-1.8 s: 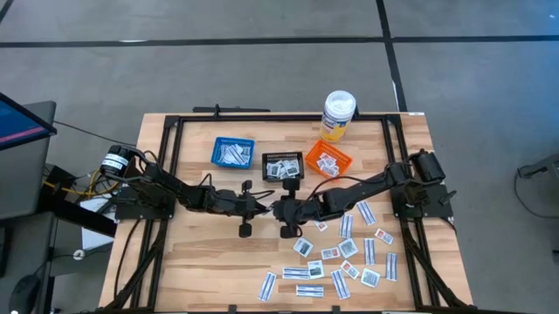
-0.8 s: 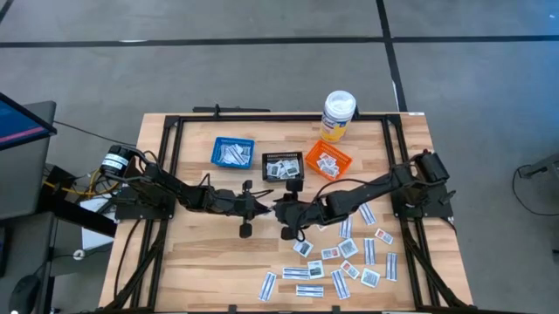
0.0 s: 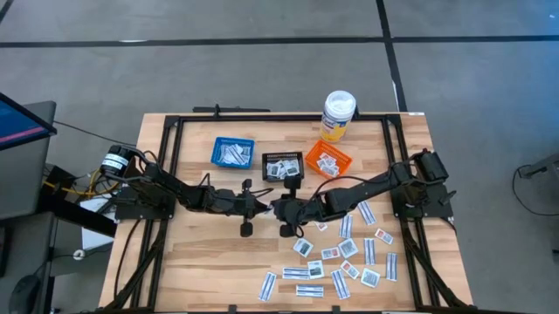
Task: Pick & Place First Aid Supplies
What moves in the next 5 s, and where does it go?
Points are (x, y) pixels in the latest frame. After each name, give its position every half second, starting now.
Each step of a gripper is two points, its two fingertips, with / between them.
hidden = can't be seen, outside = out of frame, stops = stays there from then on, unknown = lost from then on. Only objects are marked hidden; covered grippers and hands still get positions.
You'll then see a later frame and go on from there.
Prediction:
blue-striped bandage: (273, 209) (272, 208) (252, 180) (236, 155) (230, 154) stops
robot's left gripper: (271, 209)/(271, 209) (270, 209)/(270, 210) (263, 188)/(264, 189) (231, 152)/(231, 152) (221, 150)/(224, 151) (222, 138)/(226, 141) (249, 194)/(248, 199) (261, 245)/(258, 251) (273, 271)/(266, 279) (277, 270)/(269, 277) (276, 269)/(270, 278)
robot's right gripper: (271, 202)/(271, 201) (275, 196)/(275, 195) (280, 190)/(280, 190) (278, 194)/(278, 194) (279, 195)/(279, 195) (280, 196)/(281, 195) (282, 208)/(282, 207) (293, 207)/(293, 207) stops

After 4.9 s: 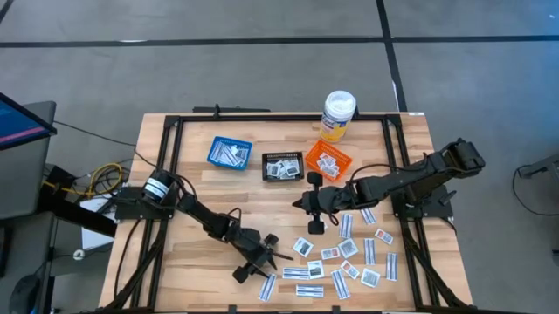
blue-striped bandage: (267, 286) (262, 248) (256, 210) (248, 180) (238, 154) stops
robot's left gripper: (276, 271)/(269, 279) (272, 267)/(272, 267) (265, 218)/(265, 218) (231, 151)/(232, 152) (237, 144)/(238, 149) (248, 150)/(250, 157) (260, 201)/(258, 208) (260, 205)/(258, 212) (261, 201)/(259, 208) stops
robot's right gripper: (293, 205)/(293, 205) (293, 206)/(293, 206) (293, 205)/(293, 205) (293, 204)/(293, 203) (292, 201)/(292, 201) (294, 203)/(294, 203) (301, 213)/(301, 212) (321, 214)/(324, 210) (316, 219)/(319, 215) (309, 223)/(312, 219) (311, 224)/(314, 220)

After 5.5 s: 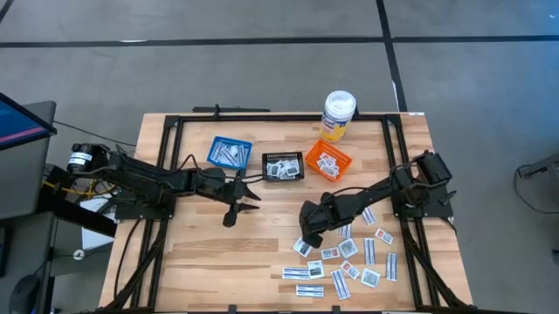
robot's right gripper: (313, 224)/(314, 222) (310, 221)/(310, 221) (318, 166)/(318, 165) (329, 156)/(330, 155) (324, 170)/(328, 166) (310, 215)/(313, 210) (305, 243)/(307, 238) (303, 218)/(305, 213) (304, 214)/(306, 209) (299, 207)/(300, 201) (303, 210)/(304, 205)

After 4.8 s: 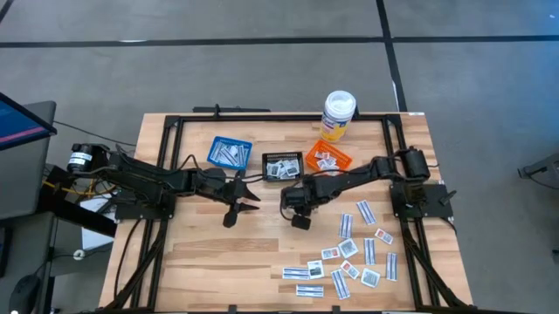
robot's right gripper: (300, 206)/(301, 201) (300, 210)/(301, 205) (300, 219)/(302, 211) (301, 221)/(306, 208) (302, 216)/(308, 204) (304, 213)/(306, 207) (295, 202)/(297, 198) (285, 166)/(286, 163) (285, 167)/(287, 162) (280, 184)/(284, 173) (296, 253)/(293, 239)

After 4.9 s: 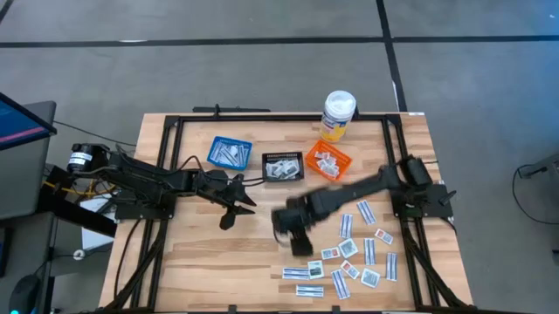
blue-striped bandage: (296, 273) (296, 273) (296, 273) (295, 270) (283, 226) (277, 217) (276, 218) hidden hidden hidden hidden
robot's right gripper: (292, 239)/(290, 226) (305, 283)/(299, 270) (303, 273)/(299, 264) (298, 264)/(298, 264) (281, 204)/(281, 204) (283, 214)/(282, 210) (285, 224)/(284, 213) (285, 217)/(284, 214) (279, 204)/(279, 203) (272, 198)/(272, 198) (270, 196)/(270, 196)

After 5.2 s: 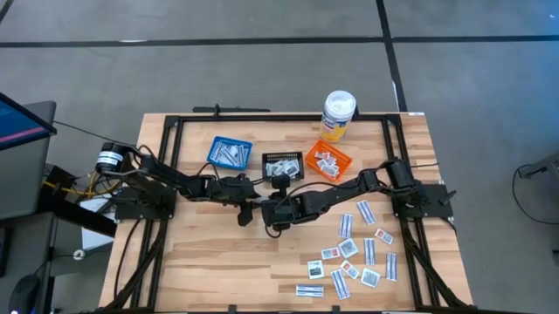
robot's right gripper: (270, 196)/(270, 196) (269, 198)/(270, 195) (268, 205)/(269, 195) (265, 215)/(265, 203) (262, 213)/(263, 202) (263, 211)/(263, 202) (268, 209)/(268, 209) (269, 209)/(269, 209) (270, 210)/(270, 208) (271, 210)/(271, 205) (271, 212)/(271, 203)

